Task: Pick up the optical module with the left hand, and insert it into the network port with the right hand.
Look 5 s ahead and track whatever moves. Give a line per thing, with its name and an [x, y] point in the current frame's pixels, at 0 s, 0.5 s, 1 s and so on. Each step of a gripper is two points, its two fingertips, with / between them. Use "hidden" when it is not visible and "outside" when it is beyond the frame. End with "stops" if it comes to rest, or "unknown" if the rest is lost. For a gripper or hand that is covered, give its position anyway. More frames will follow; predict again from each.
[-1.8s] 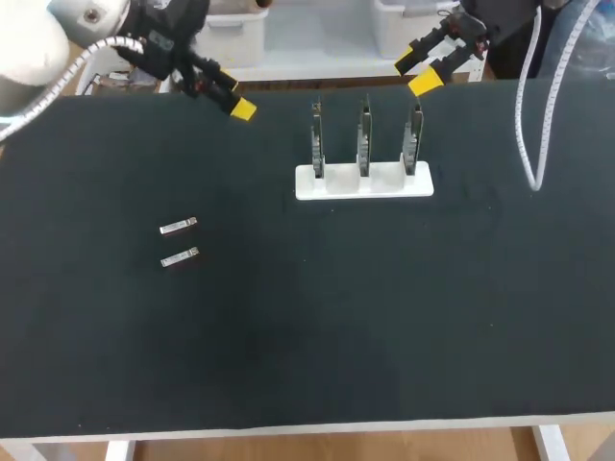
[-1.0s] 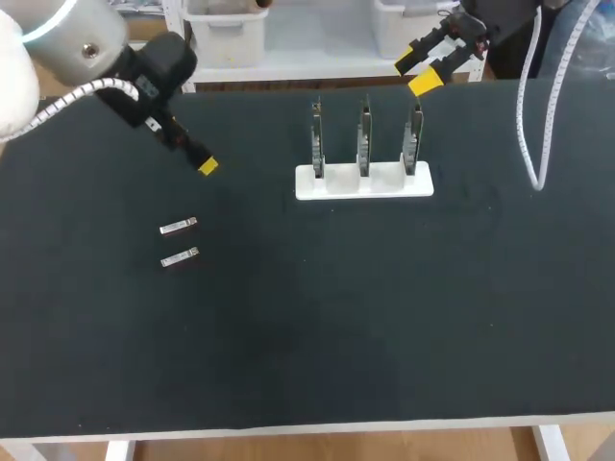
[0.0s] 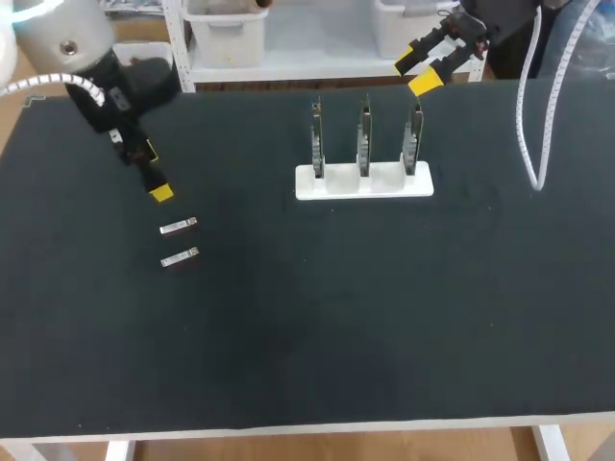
robot's left gripper: [151, 161]/[164, 195] [164, 168]/[180, 200] [158, 183]/[176, 215] [157, 209]/[174, 241] [168, 201]/[181, 233] [163, 199]/[175, 231] [164, 204]/[180, 235] [162, 201]/[179, 233] [170, 197]/[185, 231] [163, 202]/[178, 237] [156, 208]/[170, 246]

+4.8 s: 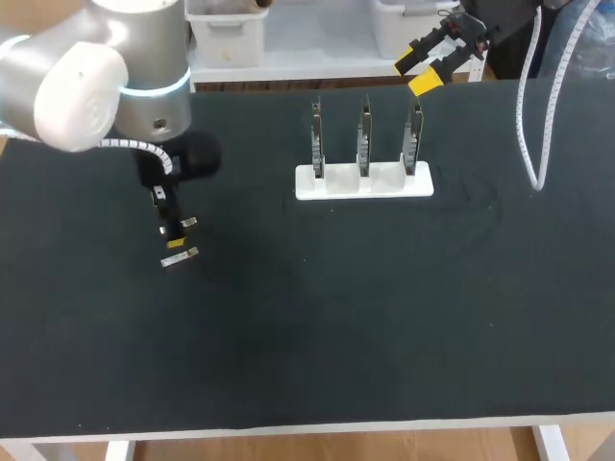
silver optical module: [179, 226] [179, 226] [179, 226] [179, 226] [179, 226] [179, 226] [179, 226] [179, 226] [179, 222] [179, 217] [167, 179]
robot's left gripper: [161, 204]/[174, 242] [153, 211]/[168, 248] [151, 207]/[166, 243] [157, 207]/[171, 243] [158, 210]/[171, 244] [159, 210]/[172, 244] [159, 208]/[173, 242] [161, 208]/[174, 241] [165, 221]/[168, 229] [167, 221]/[169, 226] [154, 187]/[155, 191]

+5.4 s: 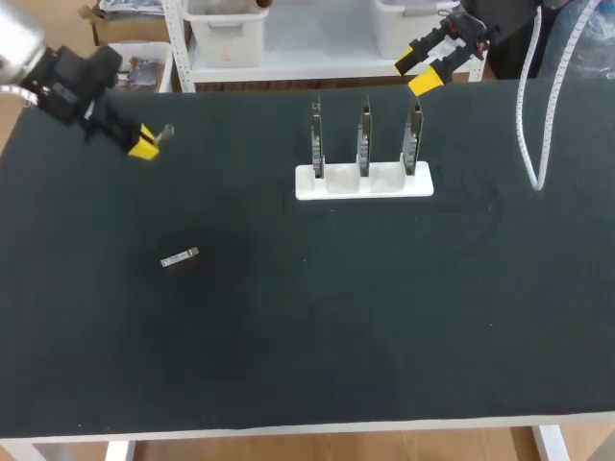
silver optical module: [161, 138] [164, 115] [169, 110] [178, 103] [195, 91] [220, 66] [241, 54] [261, 46] [261, 43] [284, 22] [299, 35]
robot's left gripper: [154, 148]/[154, 153] [164, 117]/[162, 122] [172, 116]/[170, 121] [171, 116]/[170, 121] [198, 100]/[196, 105] [226, 71]/[224, 76] [258, 56]/[257, 61] [264, 55]/[263, 60] [264, 48]/[263, 53] [286, 30]/[286, 35] [308, 47]/[307, 52]

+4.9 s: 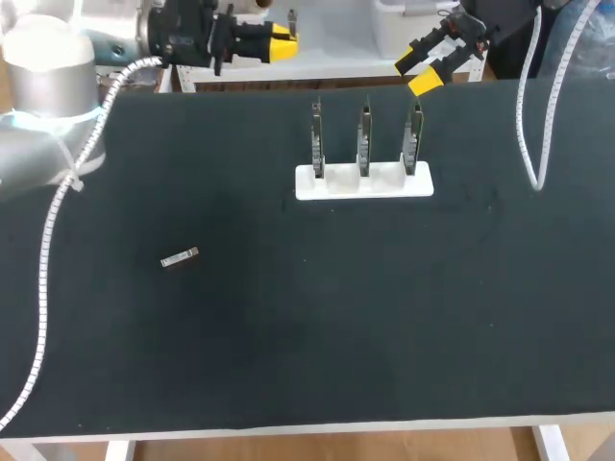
silver optical module: [292, 32] [328, 46] [352, 50] [352, 56] [360, 57] [364, 57] [365, 58] [365, 61] stops
robot's left gripper: [299, 42]/[298, 48] [331, 55]/[332, 60] [353, 58]/[353, 64] [353, 64]/[354, 69] [363, 66]/[363, 71] [368, 67]/[368, 72] [369, 69]/[368, 74] [368, 72]/[368, 77] stops

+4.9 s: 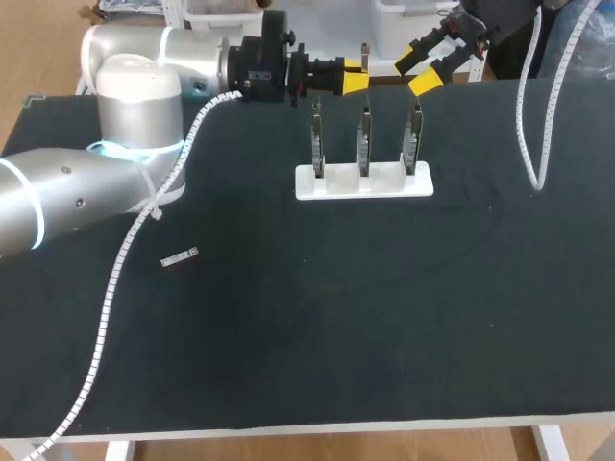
robot's right gripper: [412, 89]/[397, 71] [411, 86]/[396, 67] [401, 72]/[386, 48] [386, 61]/[376, 36] [369, 63]/[361, 37] [361, 62]/[354, 35] [362, 64]/[356, 37] [368, 65]/[360, 40] [368, 66]/[360, 41] [366, 61]/[361, 47] [365, 57]/[364, 53]

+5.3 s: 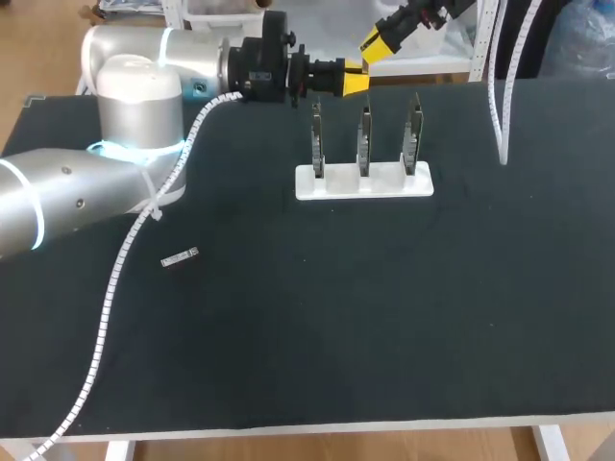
robot's left gripper: [368, 75]/[368, 80] [367, 65]/[367, 88] [361, 61]/[363, 94] [335, 64]/[337, 97] [325, 64]/[327, 97] [319, 67]/[321, 100] [319, 74]/[320, 107] stops

